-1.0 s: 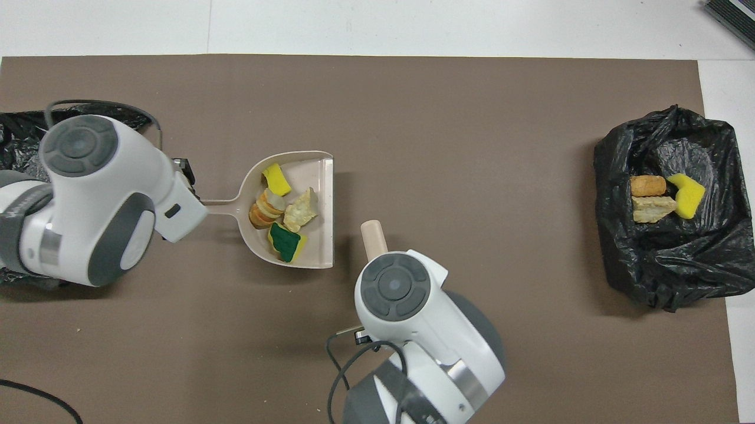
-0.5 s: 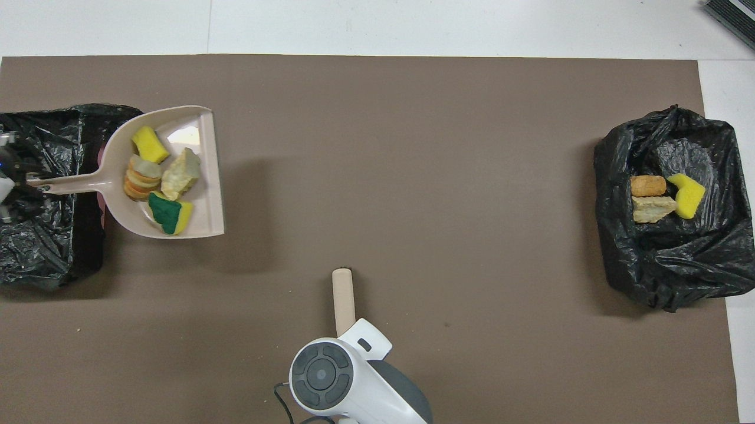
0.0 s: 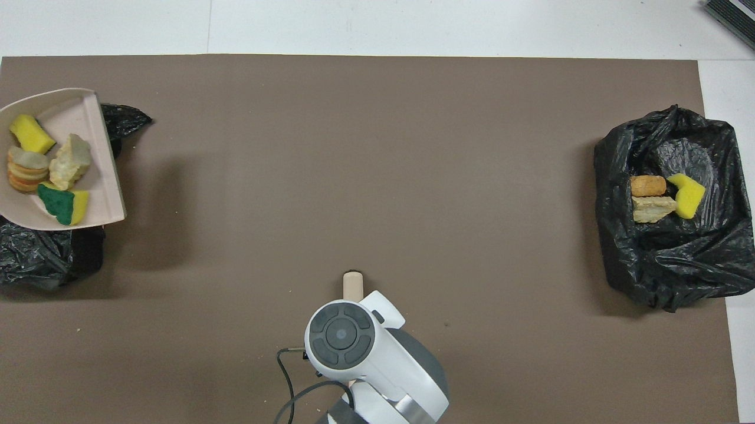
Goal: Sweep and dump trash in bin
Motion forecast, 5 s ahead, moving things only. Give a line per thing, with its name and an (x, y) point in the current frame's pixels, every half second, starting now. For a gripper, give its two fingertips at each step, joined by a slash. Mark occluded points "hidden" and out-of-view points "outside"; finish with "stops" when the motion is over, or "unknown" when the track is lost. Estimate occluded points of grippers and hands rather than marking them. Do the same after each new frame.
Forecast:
beige dustpan: (53, 160) (3, 161) hidden hidden hidden hidden (42, 182) (160, 163) (249, 141) (318, 142) (338, 150)
yellow sponge piece: (32, 133) hidden hidden (17, 190) (39, 184) (39, 185) hidden hidden hidden (39, 185) (39, 185)
green and yellow sponge piece: (63, 204) (2, 207) hidden hidden hidden (2, 239) (2, 239) (2, 239) hidden (2, 239) (2, 239)
orange striped croissant piece: (27, 170) hidden hidden (28, 226) (32, 228) (32, 228) (32, 228) (32, 228) hidden (32, 228) (32, 228)
pale pastry piece: (70, 161) (2, 158) hidden hidden (8, 187) (9, 190) hidden hidden hidden (9, 190) (9, 190)
robot's left gripper: outside outside outside outside outside outside outside (85, 225)/(73, 211) (219, 214)/(202, 207) (320, 214)/(305, 212) (338, 220)/(323, 219)
robot's right gripper: (371, 356)/(329, 355) (415, 313)/(361, 313) (503, 262)/(446, 268) (595, 227)/(535, 232) (695, 208)/(632, 211) (720, 212)/(653, 210) (717, 212)/(650, 210) (726, 212)/(659, 209) stops

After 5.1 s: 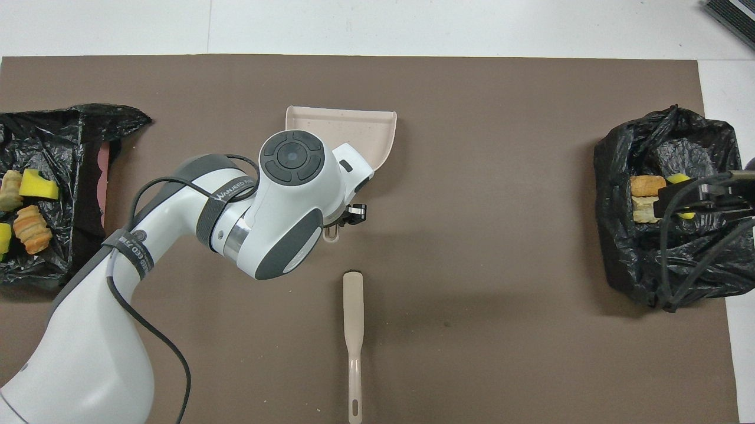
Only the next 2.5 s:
robot's left gripper: (340, 219)/(325, 219) (345, 220)/(328, 220) (315, 210)/(268, 206) (186, 210)/(132, 199) (84, 203)/(17, 194) (35, 206)/outside

